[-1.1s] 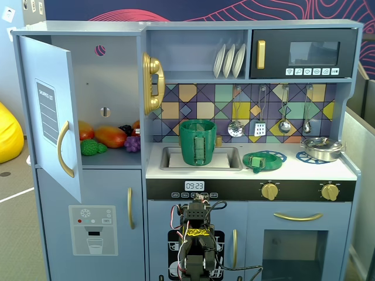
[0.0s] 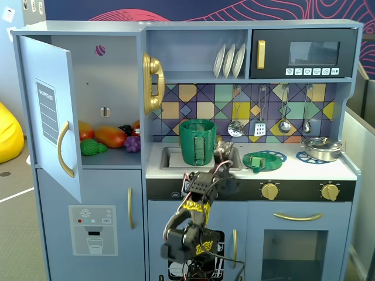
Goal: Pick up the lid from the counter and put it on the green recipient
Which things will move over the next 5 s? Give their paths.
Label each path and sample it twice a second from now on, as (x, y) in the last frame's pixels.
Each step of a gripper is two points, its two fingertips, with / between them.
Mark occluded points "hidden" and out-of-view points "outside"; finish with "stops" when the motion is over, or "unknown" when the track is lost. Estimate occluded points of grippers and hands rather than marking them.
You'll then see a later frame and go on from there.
green lid: (262, 162) (262, 162) (262, 162) (263, 162) (261, 154) (253, 139) (223, 118) (203, 119) (196, 122) (197, 125) (197, 125)
black robot gripper: (224, 170)/(233, 173) (240, 155)/(258, 160) (250, 158)/(266, 162) (255, 161)/(265, 163) (254, 153)/(262, 155) (246, 138)/(254, 140) (218, 118)/(227, 119) (200, 119)/(209, 119) (195, 121)/(205, 122) (195, 124)/(206, 125) (191, 123)/(210, 123)

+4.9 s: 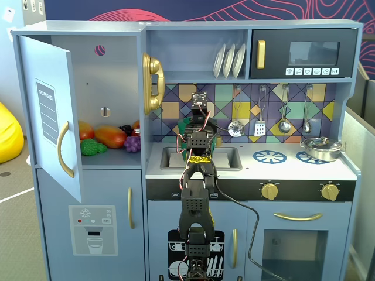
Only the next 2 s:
black robot gripper: (192, 124)/(210, 125) (189, 118)/(210, 118) (194, 157)/(207, 158) (198, 195)/(203, 195) (199, 199)/(202, 199)

